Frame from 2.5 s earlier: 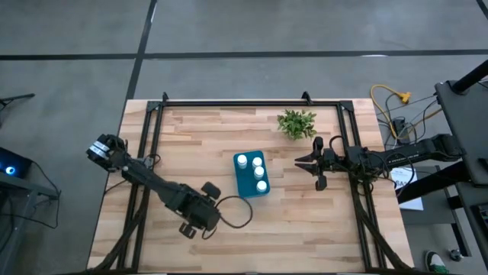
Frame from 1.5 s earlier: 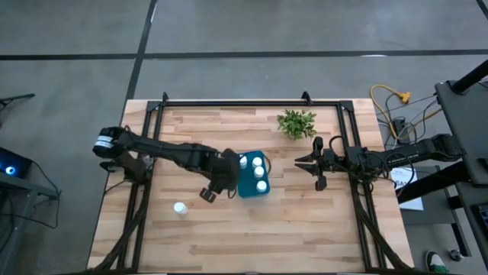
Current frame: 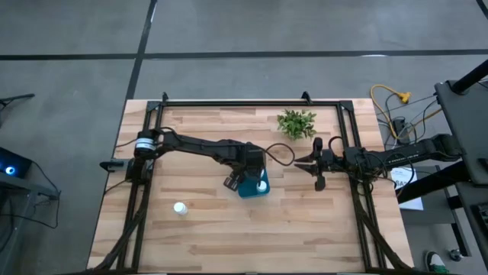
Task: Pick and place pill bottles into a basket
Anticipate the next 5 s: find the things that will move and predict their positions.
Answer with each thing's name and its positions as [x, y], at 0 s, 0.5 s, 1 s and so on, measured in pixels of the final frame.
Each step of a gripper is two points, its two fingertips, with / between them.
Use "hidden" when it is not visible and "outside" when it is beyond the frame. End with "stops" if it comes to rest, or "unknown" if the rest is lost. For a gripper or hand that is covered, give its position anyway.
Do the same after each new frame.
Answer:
robot's left gripper: [250, 168]/[246, 174] [249, 169]/[245, 175] [250, 164]/[244, 174] [252, 163]/[247, 174] [246, 165]/[240, 176] [231, 180]/[226, 191] [215, 190]/[209, 201] [201, 193]/[196, 206] [192, 200]/[187, 213] [191, 205]/[186, 217] [187, 202]/[183, 214]

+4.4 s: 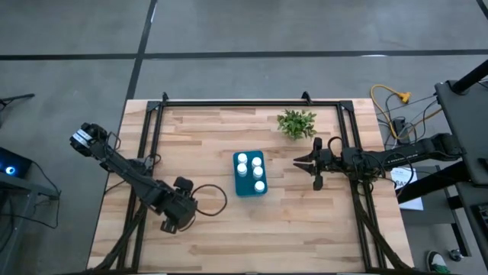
robot's left gripper: [190, 206]/[186, 218] [187, 202]/[183, 214] [187, 203]/[183, 215] [186, 204]/[183, 215] [185, 206]/[183, 213] [187, 206]/[185, 213] [197, 200]/[194, 207] [209, 191]/[207, 198] [226, 192]/[222, 199] [239, 182]/[235, 188] [249, 180]/[245, 186]

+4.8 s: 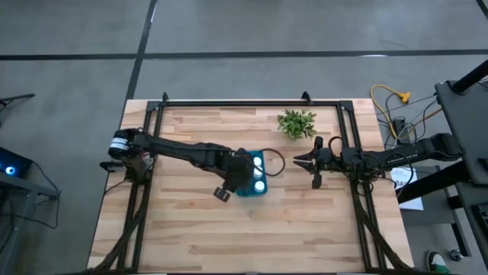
robot's left gripper: [245, 178]/[242, 185] [252, 182]/[248, 188] [252, 182]/[248, 188] [250, 182]/[247, 188] [252, 181]/[246, 190] [258, 180]/[252, 190] [254, 184]/[248, 195] [240, 187]/[239, 189] [228, 182]/[228, 183] [217, 179]/[217, 179] [199, 176]/[199, 176]
robot's right gripper: [293, 161]/[293, 158] [293, 161]/[293, 158] [293, 161]/[293, 158] [293, 161]/[293, 158] [293, 161]/[293, 158] [293, 161]/[293, 158] [295, 167]/[294, 164] [302, 167]/[302, 167] [315, 158]/[315, 158] [325, 155]/[325, 155] [329, 152]/[329, 152]

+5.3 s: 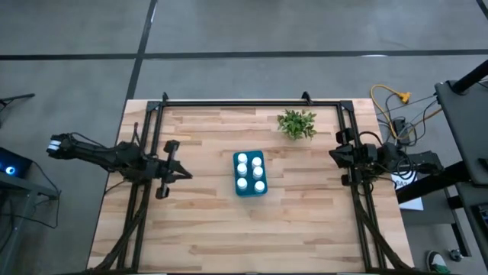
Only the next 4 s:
robot's left gripper: [189, 174]/[189, 175] [171, 170]/[171, 170] [175, 173]/[175, 173] [180, 176]/[180, 176] [189, 178]/[189, 178] [192, 172]/[192, 172] stops
robot's right gripper: [329, 152]/[329, 152] [329, 150]/[329, 150] [329, 150]/[329, 150] [327, 151]/[327, 151] [313, 156]/[313, 156] [309, 161]/[309, 161] stops

